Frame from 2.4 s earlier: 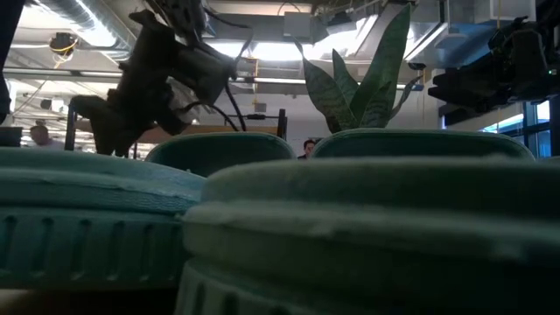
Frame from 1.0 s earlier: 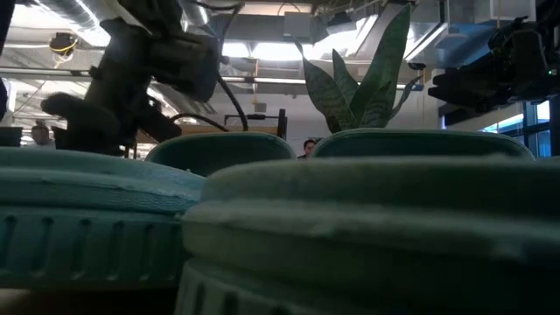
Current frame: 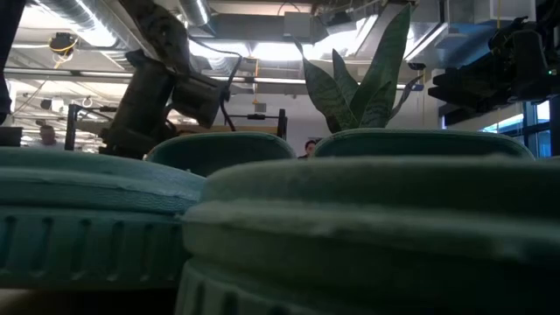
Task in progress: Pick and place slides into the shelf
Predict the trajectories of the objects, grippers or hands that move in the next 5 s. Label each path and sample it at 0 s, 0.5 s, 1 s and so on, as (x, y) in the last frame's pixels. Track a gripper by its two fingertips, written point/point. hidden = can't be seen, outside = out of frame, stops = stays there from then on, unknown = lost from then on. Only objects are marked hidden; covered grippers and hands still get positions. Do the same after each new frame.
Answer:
green slide sandal: (131, 214) (131, 214) (131, 214) (131, 214) (131, 214) (131, 214) (130, 212) (128, 210) (128, 199) (140, 118) (173, 31)
robot's left gripper: (102, 198)/(102, 202) (107, 196)/(109, 199) (117, 161)/(112, 158) (160, 51)/(134, 33) (188, 35)/(153, 19) (215, 121)/(189, 128) (224, 144)/(201, 154) (225, 160)/(205, 172) (226, 161)/(213, 169) (216, 141)/(215, 141) (180, 28)/(179, 28)

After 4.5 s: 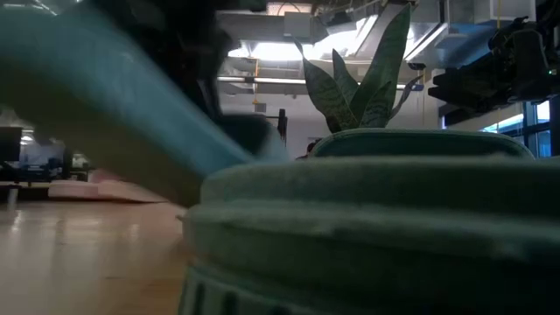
green slide sandal: (140, 118) (173, 31) (173, 39) (169, 58) (165, 75) (162, 92) (160, 108) (159, 109) (159, 111) stops
robot's left gripper: (216, 141)/(215, 141) (180, 28)/(179, 28) (179, 44)/(179, 44) (176, 55)/(176, 55) (178, 56)/(178, 57) (167, 90)/(167, 90) (164, 107)/(164, 107) (158, 109)/(158, 110) (158, 109)/(158, 111) (153, 102)/(153, 110) (161, 97)/(161, 104)

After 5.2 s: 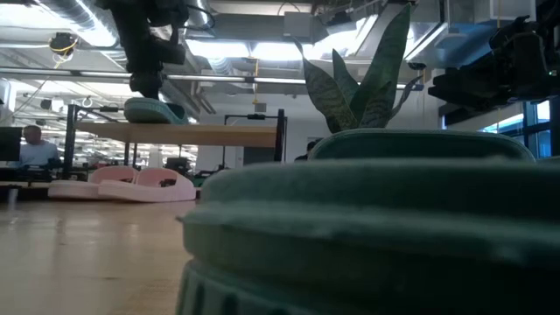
green slide sandal: (394, 234) (394, 234) (394, 234) (394, 234) (394, 234) (394, 234) (394, 234) (394, 234) (390, 233) (380, 231) (367, 229)
robot's left gripper: (157, 100)/(157, 106) (153, 101)/(154, 106) (159, 90)/(160, 92) (197, 48)/(190, 45) (216, 18)/(202, 15) (225, 27)/(205, 21) (279, 55)/(262, 53) (325, 86)/(314, 88) (357, 115)/(351, 124) (343, 138)/(337, 153) (343, 138)/(338, 152)

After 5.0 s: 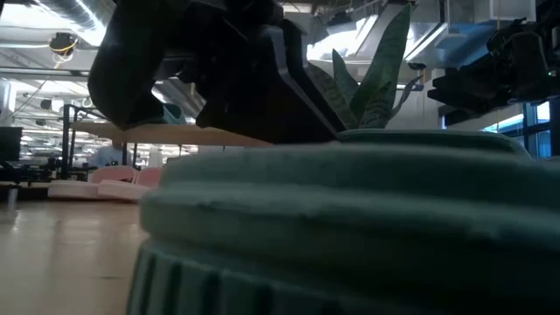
green slide sandal: (367, 229) (331, 219) (276, 109) (259, 44) (239, 8) (219, 28) (214, 60) (210, 82) (207, 104) (202, 109) (198, 114)
robot's left gripper: (343, 138)/(338, 152) (342, 144)/(341, 146) (335, 86)/(335, 86) outside outside (211, 14)/(211, 14) (208, 54)/(208, 54) (208, 80)/(208, 80) (195, 103)/(195, 103) (193, 105)/(194, 106) (191, 106)/(193, 107)

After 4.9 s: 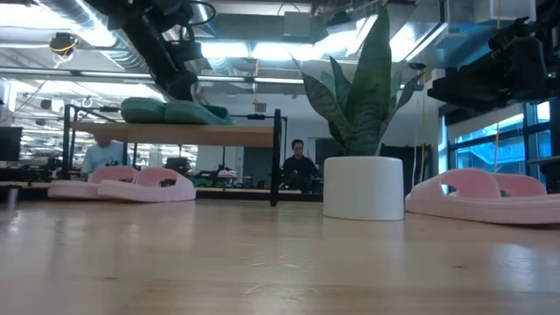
robot's left gripper: (191, 106)/(193, 108) (194, 105)/(198, 108) (193, 103)/(200, 107) (195, 74)/(201, 76) outside (197, 15)/outside outside (124, 31)/(69, 2) stops
robot's right gripper: (433, 85)/(428, 93) (433, 85)/(428, 93) (433, 85)/(428, 93) (433, 85)/(428, 93) (433, 85)/(428, 93) (433, 85)/(428, 93) (433, 85)/(428, 93) (436, 65)/(424, 71) (456, 114)/(442, 111) (472, 158)/(455, 148) (469, 177)/(452, 163)

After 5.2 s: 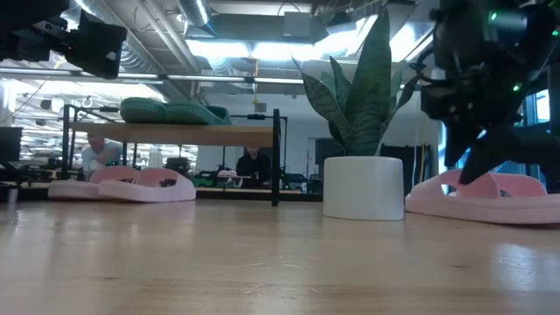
pink slide sandal: (486, 199) (487, 199) (505, 134) (521, 83) hidden (244, 11) (195, 57) (172, 120) (176, 166) (174, 183) (170, 188)
robot's left gripper: (122, 32)/(67, 3) (121, 37)/(67, 9) (121, 37)/(67, 9) (121, 37)/(67, 9) (121, 34)/(67, 5) outside outside outside outside stops
robot's right gripper: (463, 184)/(449, 167) (455, 180)/(451, 173) (471, 170)/(470, 169) (529, 6)/(526, 8) outside outside (204, 53)/(205, 52) (188, 116)/(188, 115) (194, 149)/(195, 149) (193, 154)/(199, 147) (191, 157)/(197, 150)

